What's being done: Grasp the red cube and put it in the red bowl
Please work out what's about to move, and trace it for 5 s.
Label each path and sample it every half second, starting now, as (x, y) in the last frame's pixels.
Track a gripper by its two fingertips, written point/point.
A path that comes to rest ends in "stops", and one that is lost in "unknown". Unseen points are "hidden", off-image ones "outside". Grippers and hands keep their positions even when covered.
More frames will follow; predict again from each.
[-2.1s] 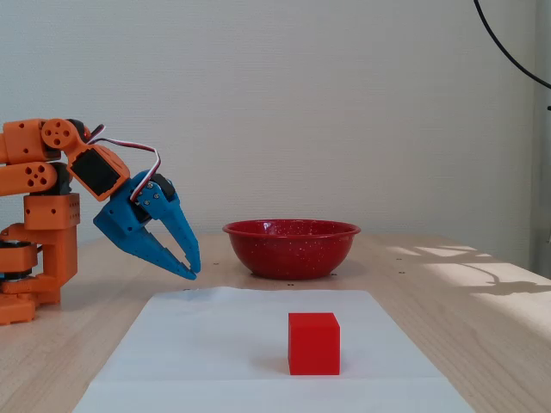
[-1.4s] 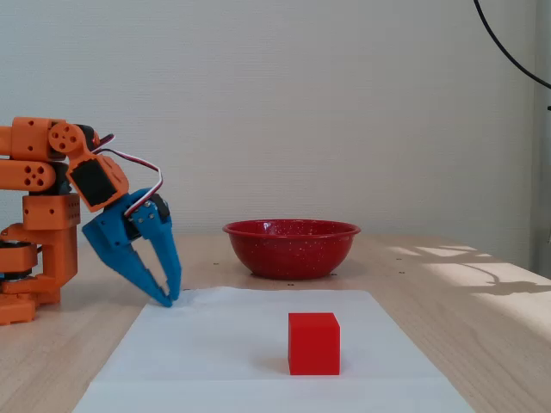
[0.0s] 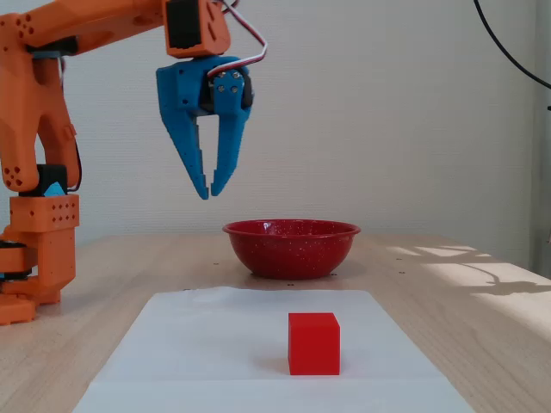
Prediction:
red cube: (314, 344) (314, 344) (314, 344) (314, 344) (314, 344) (314, 344) (314, 344) (314, 344) (300, 344) (310, 303) (289, 215)
blue gripper: (205, 198)/(214, 194) (224, 227)/(278, 208) (242, 256)/(341, 222) (261, 285)/(404, 236) (261, 318)/(407, 273) (261, 352)/(411, 309) (263, 362)/(389, 337) (265, 367)/(361, 362) (272, 363)/(329, 364) (282, 321)/(342, 320) (264, 233)/(318, 231)

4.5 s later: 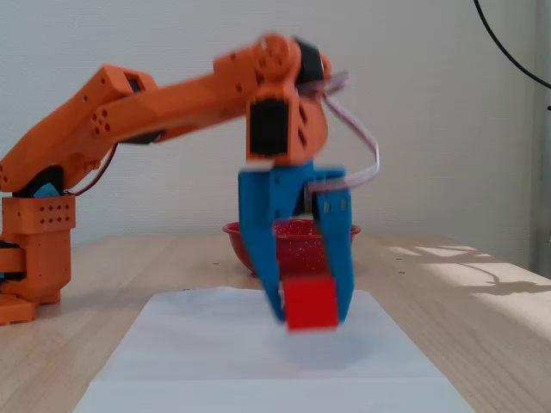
red cube: (310, 303) (289, 215) (285, 168) (282, 155) (279, 164) hidden hidden hidden hidden hidden hidden
blue gripper: (282, 321)/(342, 320) (264, 233)/(318, 231) (267, 187)/(309, 178) (268, 173)/(299, 159) (266, 193)/(294, 175) (262, 192)/(283, 177) (253, 153)/(258, 147) (242, 150)/(246, 142) (243, 197)/(245, 189) (233, 239)/(234, 231) (213, 259)/(216, 250)

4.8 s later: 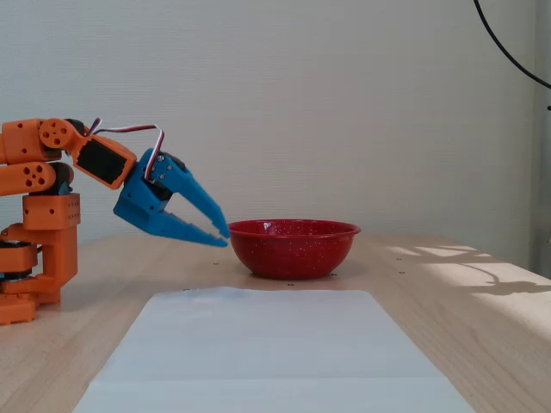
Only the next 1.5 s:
blue gripper: (226, 245)/(228, 237) (194, 279)/(198, 271) stops

